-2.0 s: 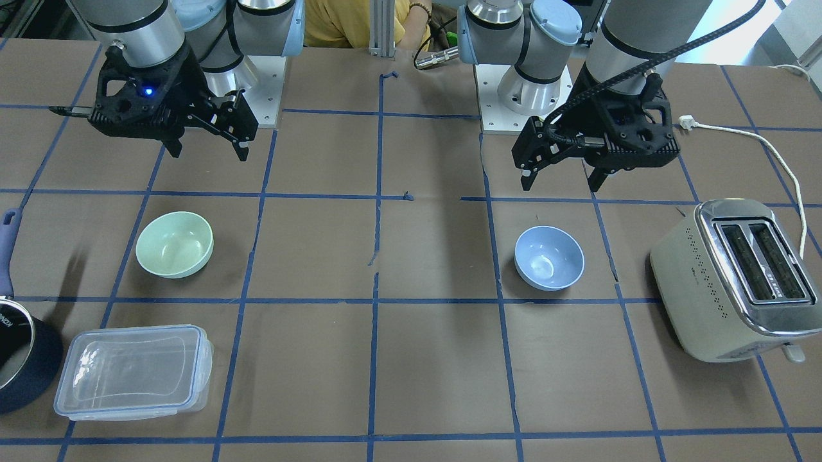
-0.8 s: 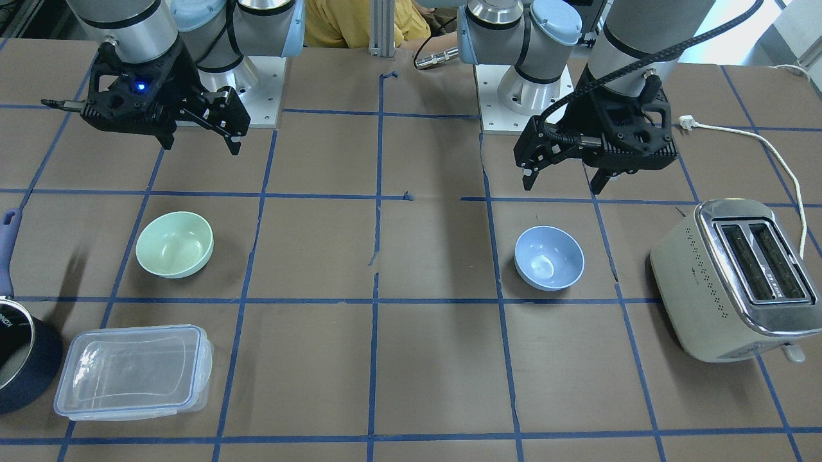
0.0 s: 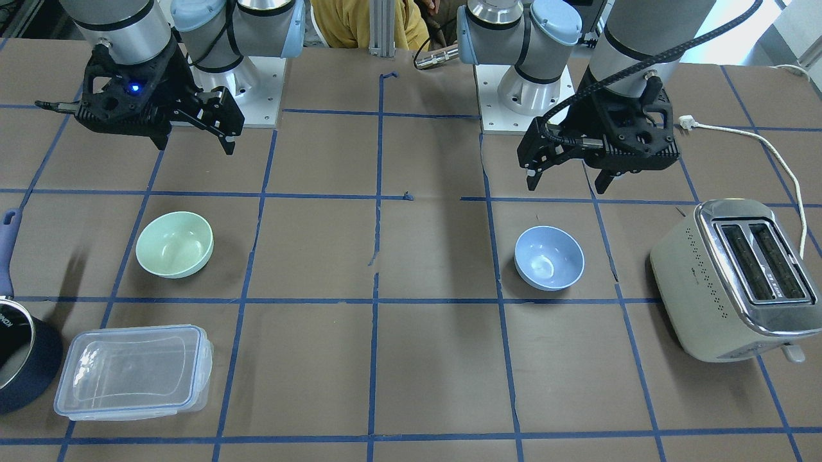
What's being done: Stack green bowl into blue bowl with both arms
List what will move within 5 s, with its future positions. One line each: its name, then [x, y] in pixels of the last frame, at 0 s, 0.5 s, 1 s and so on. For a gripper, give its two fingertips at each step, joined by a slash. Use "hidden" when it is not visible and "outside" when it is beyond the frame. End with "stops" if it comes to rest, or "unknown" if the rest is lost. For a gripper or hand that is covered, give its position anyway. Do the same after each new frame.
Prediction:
green bowl: [175, 244] [175, 244] [175, 244] [175, 244] [175, 244] [175, 244] [175, 244] [175, 243] [175, 243] [167, 240] [158, 237]
blue bowl: [548, 258] [548, 258] [548, 258] [548, 258] [530, 256] [499, 254] [469, 251] [430, 262] [382, 285] [370, 297] [368, 305]
robot's left gripper: [598, 185]/[536, 185] [602, 187]/[539, 188] [619, 212]/[561, 209] [623, 238]/[576, 234] [608, 252]/[565, 249] [579, 256]/[569, 255] [531, 251]/[529, 251] [439, 252]/[436, 253] [412, 278]/[410, 278] [406, 294]/[402, 294] [435, 301]/[402, 304]
robot's right gripper: [230, 151]/[169, 146] [230, 151]/[168, 147] [202, 172]/[142, 162] [196, 195]/[140, 188] [210, 209]/[157, 215] [220, 226]/[170, 239] [227, 223]/[179, 236] [222, 219]/[181, 229] [223, 217]/[188, 226] [210, 221]/[205, 223] [200, 225]/[197, 226]

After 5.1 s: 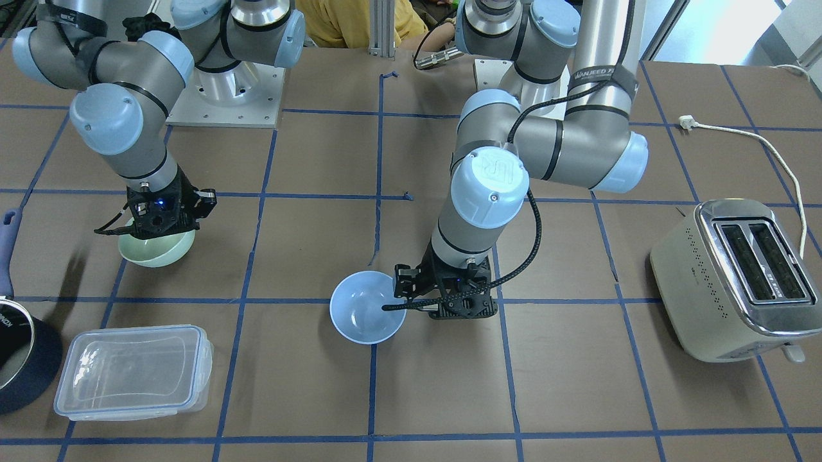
green bowl: [157, 236] [196, 237] [234, 237] [273, 248] [310, 270] [343, 290] [357, 297] [367, 302] stops
robot's left gripper: [448, 298]/[410, 300] [543, 255]/[495, 252] [600, 198]/[545, 195] [605, 194]/[547, 195] stops
robot's right gripper: [197, 225]/[194, 225] [207, 219]/[205, 220] [275, 232]/[272, 231] [339, 270]/[336, 269] [372, 296]/[370, 295] [385, 299]/[383, 298] [400, 300]/[398, 299] [405, 304]/[383, 297] [360, 296]/[303, 284] [248, 242]/[183, 236] [225, 194]/[163, 187]

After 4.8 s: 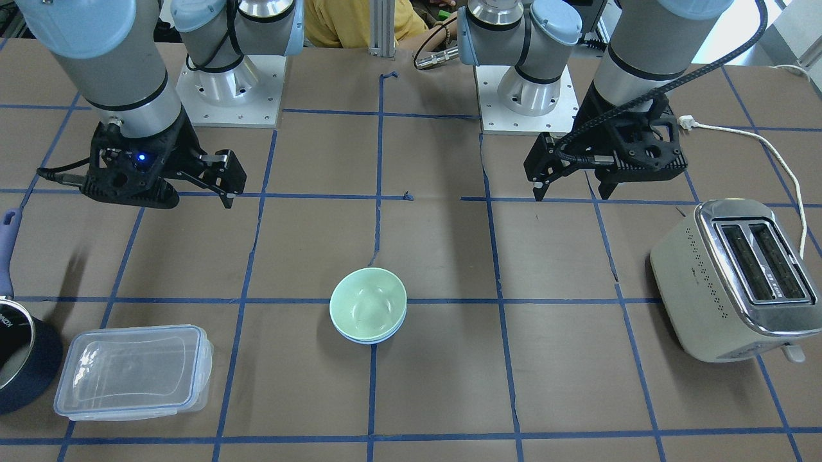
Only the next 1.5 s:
robot's left gripper: [602, 191]/[542, 195] [602, 191]/[542, 195] [600, 190]/[540, 195] [583, 188]/[522, 190]
robot's right gripper: [229, 203]/[165, 197] [229, 183]/[167, 176] [231, 170]/[170, 164] [232, 169]/[171, 162]

